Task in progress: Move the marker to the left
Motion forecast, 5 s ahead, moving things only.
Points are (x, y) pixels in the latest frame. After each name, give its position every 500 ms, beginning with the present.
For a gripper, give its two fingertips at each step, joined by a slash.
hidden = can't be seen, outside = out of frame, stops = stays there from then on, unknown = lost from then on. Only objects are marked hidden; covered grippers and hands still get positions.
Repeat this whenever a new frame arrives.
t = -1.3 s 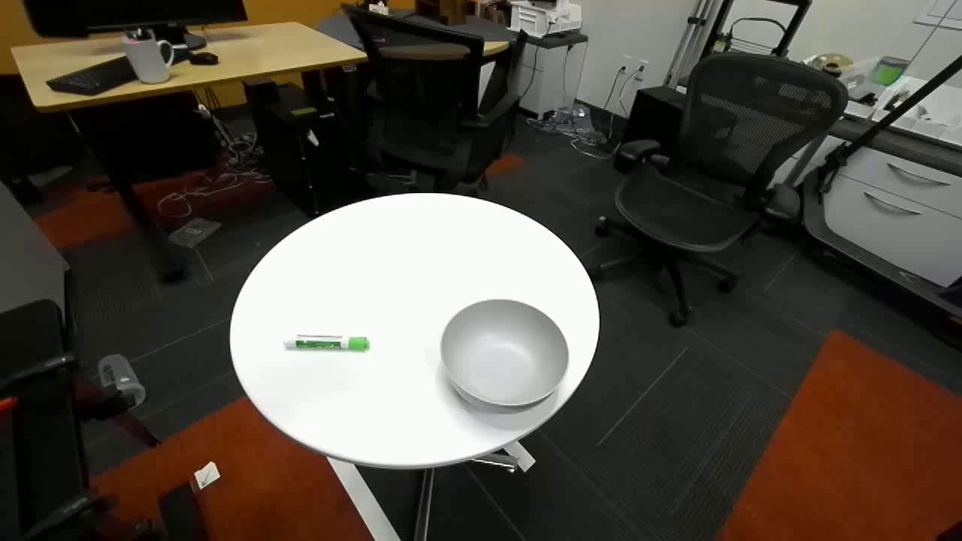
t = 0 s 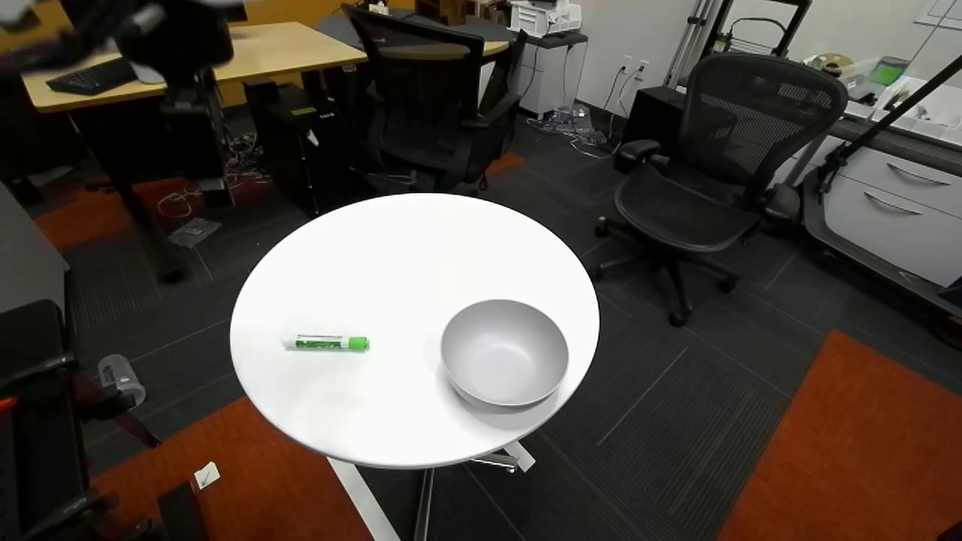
green marker: (328, 343) (328, 343) (328, 343) (328, 343) (328, 343) (336, 325) (345, 305) (354, 285) (355, 225) (350, 205) (355, 209)
gripper: (226, 200)/(221, 152) (256, 275)/(267, 228) (283, 322)/(301, 274) (298, 350)/(317, 301) (299, 355)/(319, 309) (304, 355)/(317, 327) (309, 346)/(313, 336) (335, 297)/(338, 288) (345, 225)/(345, 217) (335, 208)/(335, 202) (344, 216)/(343, 210)

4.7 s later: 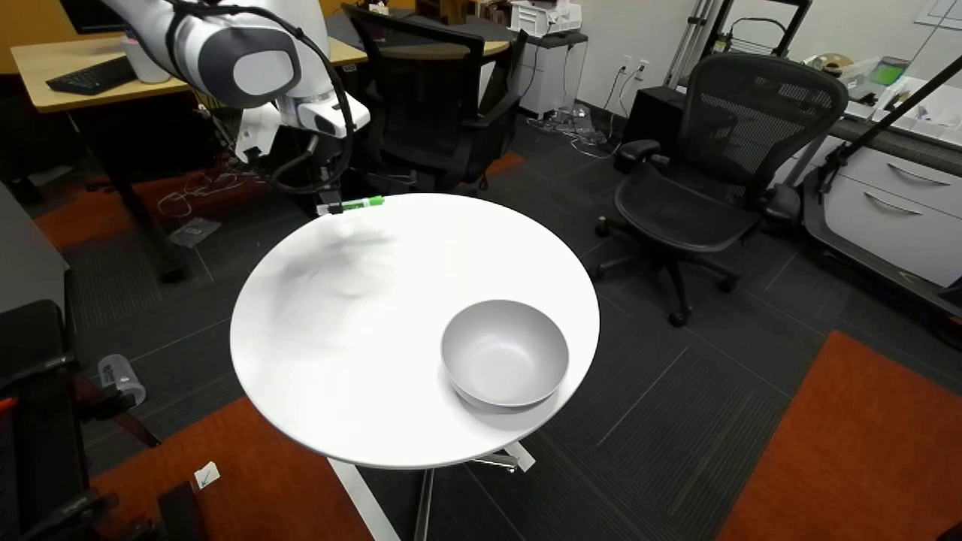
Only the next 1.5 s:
green marker: (350, 204) (359, 213) (366, 226) (367, 231)
gripper: (339, 211)/(338, 205) (347, 219)/(346, 213) (353, 222)/(351, 210) (354, 224)/(351, 197)

